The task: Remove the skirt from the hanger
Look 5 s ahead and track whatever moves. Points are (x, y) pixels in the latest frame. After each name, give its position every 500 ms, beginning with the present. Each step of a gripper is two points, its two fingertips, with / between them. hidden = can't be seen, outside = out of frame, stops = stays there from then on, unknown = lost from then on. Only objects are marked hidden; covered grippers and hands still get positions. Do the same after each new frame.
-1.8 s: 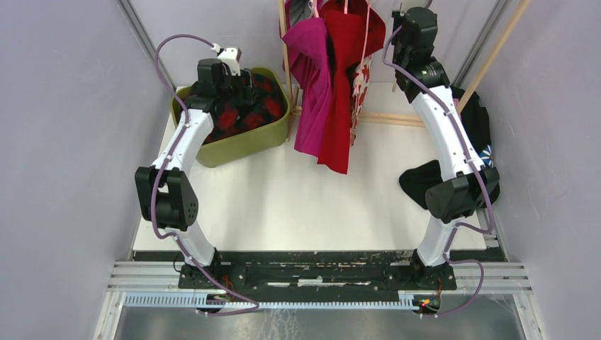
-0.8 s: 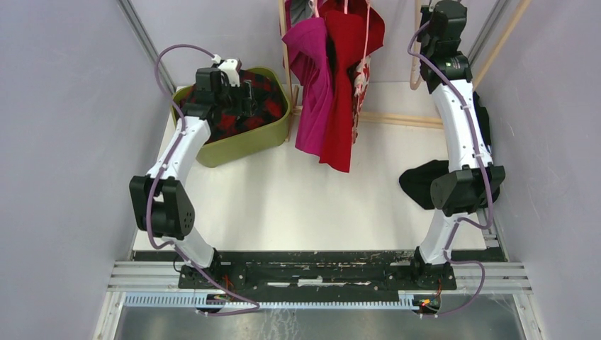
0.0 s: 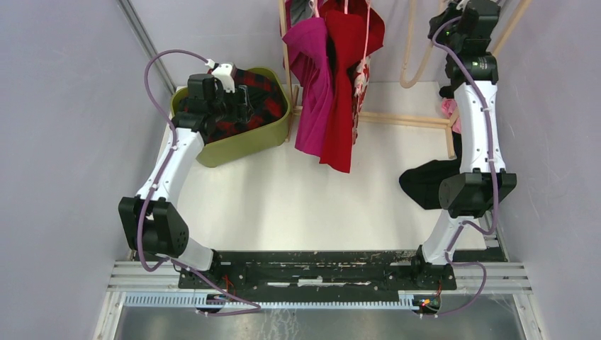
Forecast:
light wooden hanger: (423, 34) (427, 30) (432, 27) (436, 25) (438, 27) (442, 26) (444, 28) (449, 35) (452, 37) (451, 35) (459, 38)
robot's right gripper: (436, 20)/(437, 20) (446, 13)/(446, 13) (452, 2)/(452, 2) (451, 9)/(451, 10) (455, 15)/(455, 16) (459, 13)/(459, 13) (458, 17)/(458, 17) (454, 20)/(457, 24) (450, 21)/(457, 28) (457, 24)/(460, 27) (459, 25)/(462, 29)

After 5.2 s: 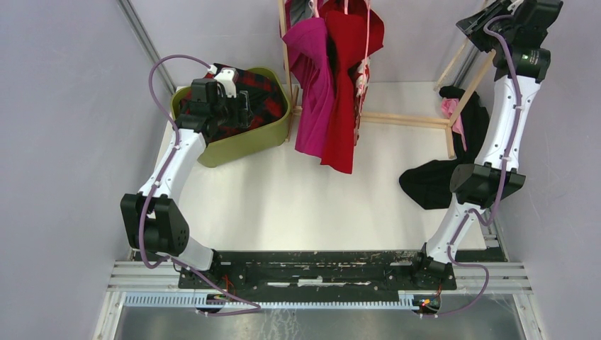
white skirt with red flowers: (362, 92) (362, 92) (362, 92) (362, 92) (362, 92) (362, 92) (363, 90) (370, 81) (371, 86) (376, 86) (378, 86)
robot's right gripper: (459, 23)/(465, 29) (457, 16)/(467, 26) (464, 10)/(477, 22) (411, 19)/(427, 24) (377, 29)/(393, 30) (364, 12)/(380, 13) (364, 14)/(378, 15) (376, 13)/(376, 13) (386, 10)/(386, 10) (384, 8)/(384, 8) (390, 9)/(390, 9)

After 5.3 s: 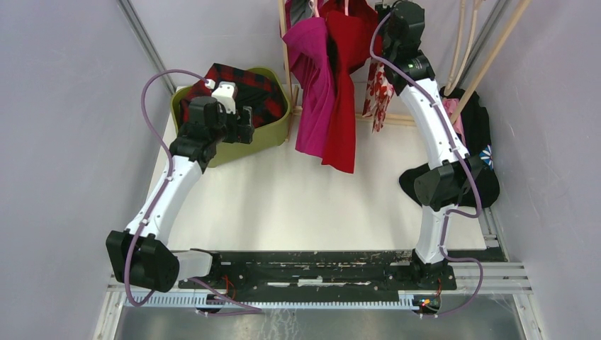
white skirt with red flowers: (379, 86) (384, 86) (398, 83) (395, 84) (396, 93) (389, 109) (393, 103) (390, 108) stops
robot's left gripper: (227, 125)/(253, 129) (227, 125)/(253, 129) (227, 126)/(253, 130) (227, 126)/(253, 130) (233, 126)/(258, 131) (295, 109)/(316, 134) (355, 136)/(370, 164) (376, 123)/(393, 150) (393, 138)/(407, 168) (383, 135)/(400, 161) (378, 131)/(395, 156)
robot's right gripper: (392, 6)/(392, 6) (396, 4)/(396, 4) outside outside (418, 21)/(418, 21) (416, 41)/(416, 41) (412, 45)/(412, 45) (413, 48)/(413, 48) (409, 51)/(409, 51) (404, 52)/(404, 52) (404, 49)/(404, 49)

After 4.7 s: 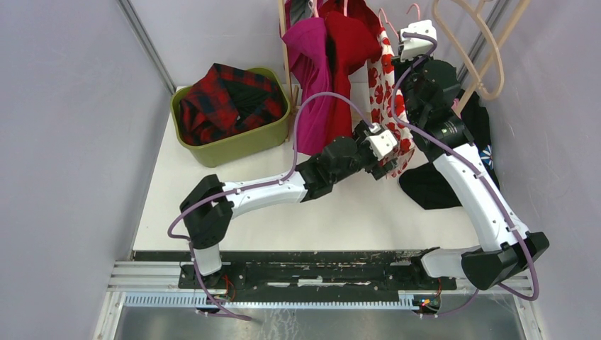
white skirt with red flowers: (389, 109) (388, 108) (388, 107) (387, 107) (387, 107) (386, 107) (385, 110) (372, 112) (322, 98) (222, 101) (217, 92)
pink wire hanger: (401, 56) (399, 55) (397, 54) (396, 54) (394, 54) (393, 54) (391, 57) (388, 65) (388, 74) (393, 75) (394, 76)
robot's left gripper: (379, 132)/(396, 157) (374, 135)/(391, 161) (381, 126)/(398, 153) (382, 127)/(400, 154) (385, 130)/(402, 157) (370, 117)/(391, 140) (382, 125)/(382, 125) (358, 114)/(358, 114) (265, 45)/(265, 45) outside (208, 11)/(208, 11)
robot's right gripper: (405, 51)/(405, 51) (403, 49)/(403, 49) (401, 50)/(401, 50) (399, 50)/(399, 50) (397, 50)/(397, 50) (396, 49)/(396, 49) (395, 50)/(395, 50) (390, 56)/(390, 56) (396, 59)/(396, 59) stops

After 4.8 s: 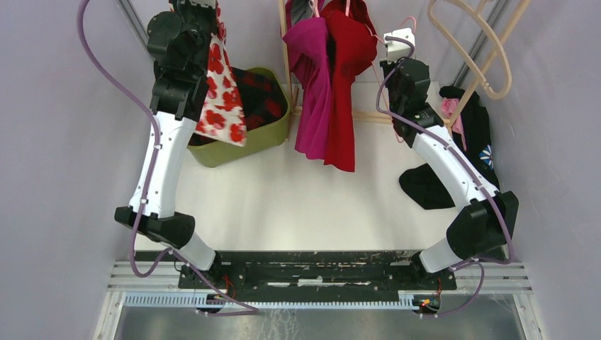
white skirt with red flowers: (216, 90) (219, 95) (222, 99) (224, 104) (234, 115) (236, 118) stops
pink wire hanger: (393, 75) (394, 76) (395, 78) (395, 79) (394, 79) (395, 76) (392, 52) (389, 29) (395, 32) (399, 34) (403, 32)
robot's left gripper: outside (196, 39)/(196, 39) (180, 73)/(180, 73) (143, 69)/(143, 69) (202, 84)/(202, 84) (219, 103)/(223, 103) (219, 105)/(241, 106) (214, 87)/(238, 89) (216, 95)/(241, 97) stops
robot's right gripper: (399, 60)/(399, 60) (401, 61)/(401, 61) (404, 61)/(404, 61) (405, 63)/(405, 63) (401, 66)/(401, 66) (403, 61)/(403, 61) (415, 27)/(415, 27) (415, 15)/(415, 15) (422, 23)/(422, 23) (425, 16)/(425, 16) (425, 10)/(425, 10)

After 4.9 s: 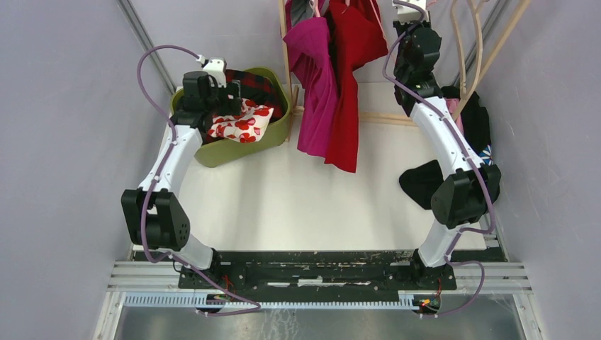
pink wire hanger: (402, 32) (407, 30) (413, 29) (416, 29) (419, 30) (424, 32) (437, 35) (429, 41) (432, 43) (433, 45) (421, 43)
robot's left gripper: (217, 100)/(241, 102) (214, 99)/(239, 101) (213, 101)/(238, 103) (212, 101)/(238, 103) (213, 106)/(238, 107) (213, 109)/(238, 111) (214, 108)/(240, 110) (221, 108)/(248, 111) (230, 109)/(257, 114) (232, 108)/(258, 112) (229, 111)/(255, 116)
robot's right gripper: (424, 13)/(424, 13) outside outside (429, 1)/(429, 1) (432, 9)/(434, 9) (423, 19)/(437, 17) outside (386, 11)/(401, 6) (358, 13)/(369, 9) (339, 21)/(349, 18) (337, 18)/(348, 16)

